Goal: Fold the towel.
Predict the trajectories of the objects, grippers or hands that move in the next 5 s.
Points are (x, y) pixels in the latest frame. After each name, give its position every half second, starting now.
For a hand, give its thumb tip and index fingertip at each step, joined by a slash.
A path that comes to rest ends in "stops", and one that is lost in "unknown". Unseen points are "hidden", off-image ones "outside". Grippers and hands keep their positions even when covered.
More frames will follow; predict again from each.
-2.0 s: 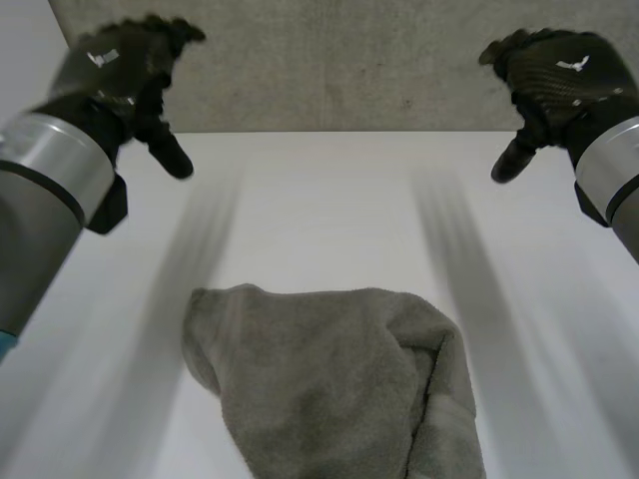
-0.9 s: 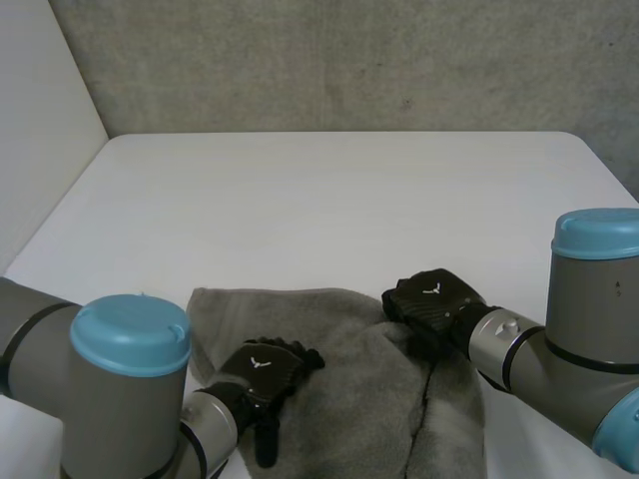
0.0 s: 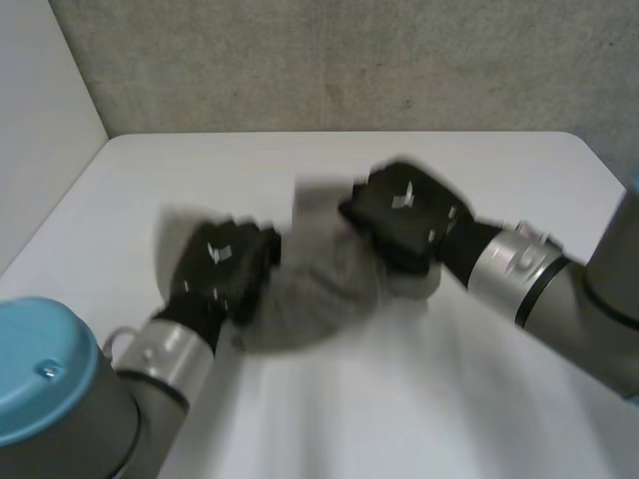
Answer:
gray towel: (302, 272) (319, 325) (319, 327) (329, 196) (333, 174) (344, 255) (341, 273) (338, 275) (337, 276) (333, 274) (329, 272)
left robot hand: (243, 318)/(277, 254) (225, 335)/(275, 222) (250, 342)/(290, 264) (237, 171)/(260, 126) (223, 174)/(241, 139) (218, 280)/(243, 237) (205, 304)/(232, 255) (198, 310)/(227, 259) (195, 316)/(224, 261) (194, 327)/(229, 254) (194, 339)/(233, 247)
right robot hand: (391, 261)/(345, 211) (409, 296)/(357, 209) (431, 326)/(396, 277) (467, 171)/(443, 143) (445, 190)/(417, 155) (435, 322)/(393, 277) (479, 320)/(444, 265) (480, 323)/(455, 279) (474, 327)/(457, 297) (490, 301)/(474, 276) (507, 274)/(491, 254)

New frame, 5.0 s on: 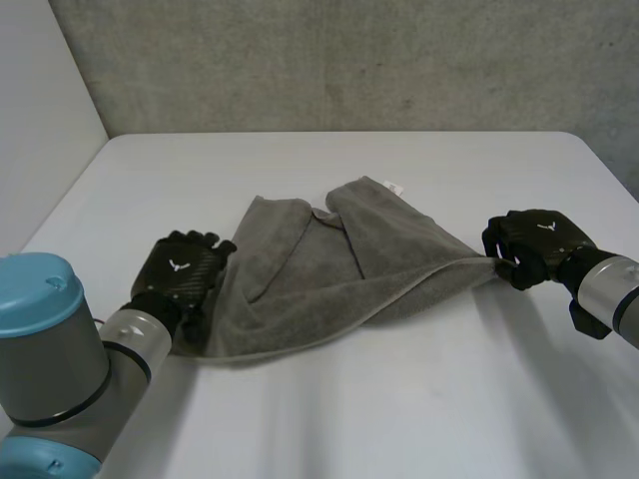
gray towel: (329, 272) (329, 276) (327, 278) (327, 278) (332, 276) (356, 263) (369, 249) (345, 235) (321, 220) stops
left robot hand: (194, 339)/(233, 247) (202, 373)/(238, 317) (207, 385)/(240, 345) (211, 387)/(242, 347) (207, 366)/(235, 330) (177, 253)/(201, 221) (153, 170)/(173, 143) (152, 212)/(169, 188) (151, 254)/(166, 233) (144, 254)/(159, 233) (142, 254)/(157, 234)
right robot hand: (507, 274)/(491, 254) (504, 277)/(489, 257) (503, 278)/(488, 259) (502, 279)/(487, 260) (506, 270)/(489, 251) (527, 223)/(504, 201) (535, 193)/(506, 170) (487, 236)/(459, 210) (439, 278)/(411, 249) (479, 297)/(458, 260) (490, 301)/(474, 264)

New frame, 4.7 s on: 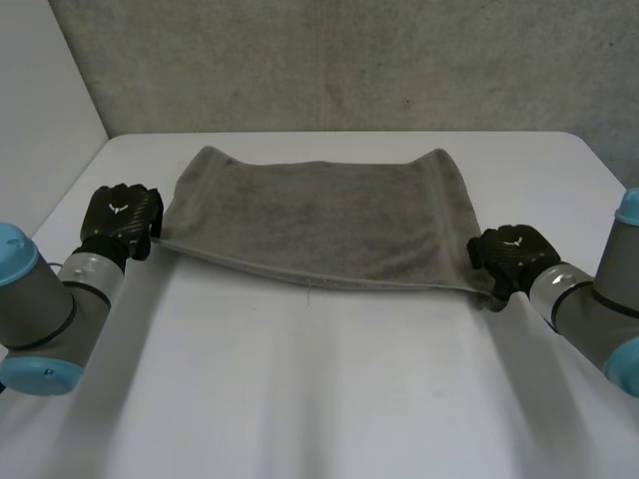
gray towel: (323, 223) (323, 223) (328, 231) (338, 245) (340, 250) (336, 250) (338, 250) (344, 251) (339, 254) (334, 256) (357, 261)
left robot hand: (142, 254)/(157, 234) (142, 254)/(157, 234) (131, 262)/(149, 240) (112, 275)/(136, 251) (121, 263)/(143, 239) (148, 235)/(163, 212) (166, 225)/(182, 177) (155, 233)/(177, 150) (145, 245)/(166, 158) (142, 259)/(164, 173) (141, 262)/(163, 175)
right robot hand: (494, 304)/(476, 264) (487, 299)/(472, 264) (518, 284)/(498, 251) (575, 264)/(545, 230) (570, 246)/(540, 213) (524, 231)/(499, 198) (508, 212)/(484, 162) (529, 198)/(509, 156) (525, 224)/(511, 183) (512, 277)/(493, 230) (513, 261)/(491, 217)

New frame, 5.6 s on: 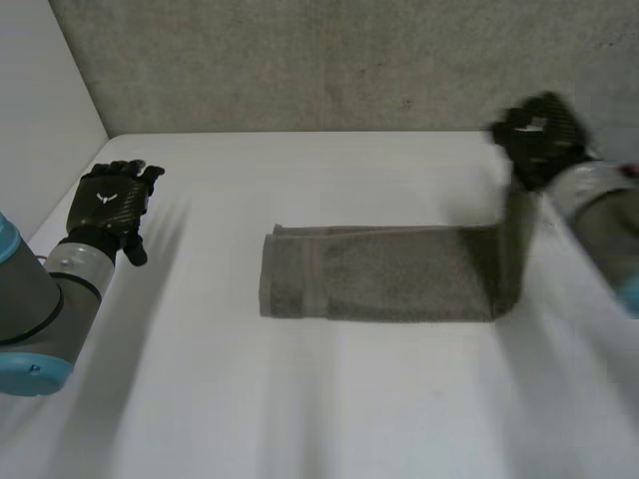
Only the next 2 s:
gray towel: (401, 269) (382, 271) (363, 272) (358, 272) (351, 269)
left robot hand: (139, 259)/(161, 171) (181, 244)/(209, 151) (223, 229)/(257, 131) (299, 265)/(334, 181) (274, 286)/(290, 210)
right robot hand: (522, 183)/(501, 143) (455, 215)/(420, 155) (388, 247)/(340, 167) (427, 310)/(389, 236) (458, 311)/(430, 261)

